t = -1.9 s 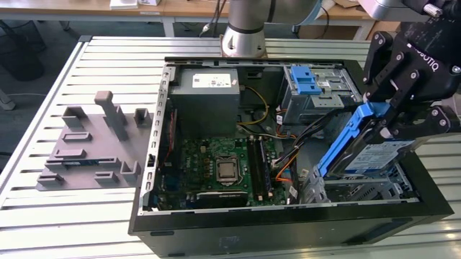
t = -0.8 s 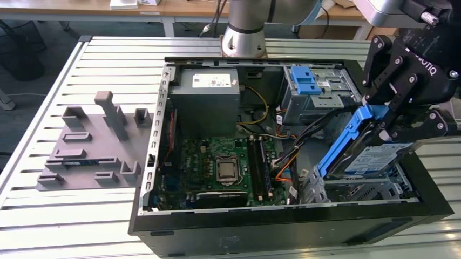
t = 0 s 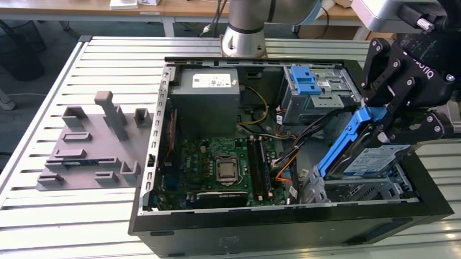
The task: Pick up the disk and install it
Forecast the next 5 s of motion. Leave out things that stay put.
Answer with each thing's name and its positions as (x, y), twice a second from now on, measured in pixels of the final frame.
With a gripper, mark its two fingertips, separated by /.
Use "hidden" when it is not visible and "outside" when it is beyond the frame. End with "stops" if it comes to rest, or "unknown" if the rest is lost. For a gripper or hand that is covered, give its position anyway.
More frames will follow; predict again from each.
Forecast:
hard disk in blue caddy: (375, 145) (373, 146) (372, 148) (370, 150) (369, 152) (367, 154) (365, 156) (363, 158) (361, 160) (360, 162) (358, 164)
black two-finger gripper: (362, 127)/(367, 142) (360, 128)/(366, 145) (359, 130)/(365, 146) (357, 133)/(363, 149) (355, 136)/(361, 151) (353, 139)/(359, 154) (351, 142)/(356, 157) (349, 144)/(354, 159) (347, 147)/(352, 161) (345, 150)/(349, 164) (343, 152)/(347, 167)

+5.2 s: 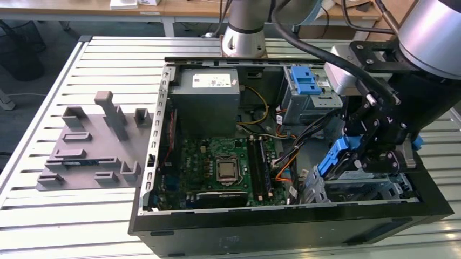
hard disk in blue caddy: (357, 165) (356, 166) (355, 167) (354, 168) (353, 169) (352, 170) (351, 171) (349, 173) (347, 176) (344, 179) (342, 182)
black two-finger gripper: (342, 153)/(346, 168) (341, 155)/(345, 169) (340, 157)/(344, 171) (339, 158)/(343, 172) (338, 159)/(342, 173) (337, 160)/(341, 174) stops

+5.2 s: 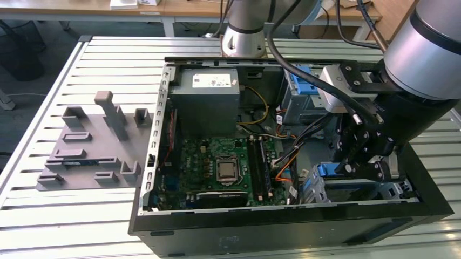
black two-finger gripper: (335, 158)/(341, 177) (336, 165)/(338, 169) (336, 165)/(338, 169) (336, 165)/(338, 169) (336, 165)/(338, 169) (339, 165)/(341, 168) (344, 165)/(345, 168) (347, 164)/(349, 168) (349, 163)/(350, 167) (353, 163)/(354, 166) (356, 161)/(358, 165)

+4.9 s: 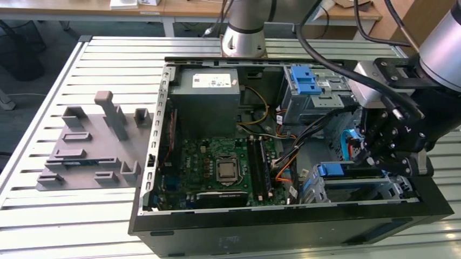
black two-finger gripper: (356, 162)/(357, 165) (358, 160)/(359, 163) (360, 157)/(362, 161) (362, 155)/(364, 158) (364, 153)/(366, 156) (364, 150)/(366, 153) (364, 147)/(365, 151) stops

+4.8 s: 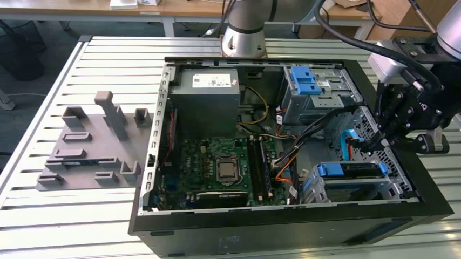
black two-finger gripper: (367, 147)/(368, 150) (367, 147)/(369, 151) (367, 148)/(369, 152) (367, 149)/(368, 153) (366, 150)/(368, 154) (364, 149)/(366, 153) (363, 148)/(364, 152) (363, 149)/(364, 153) (363, 151)/(364, 155) (363, 153)/(364, 157) (362, 155)/(364, 159)

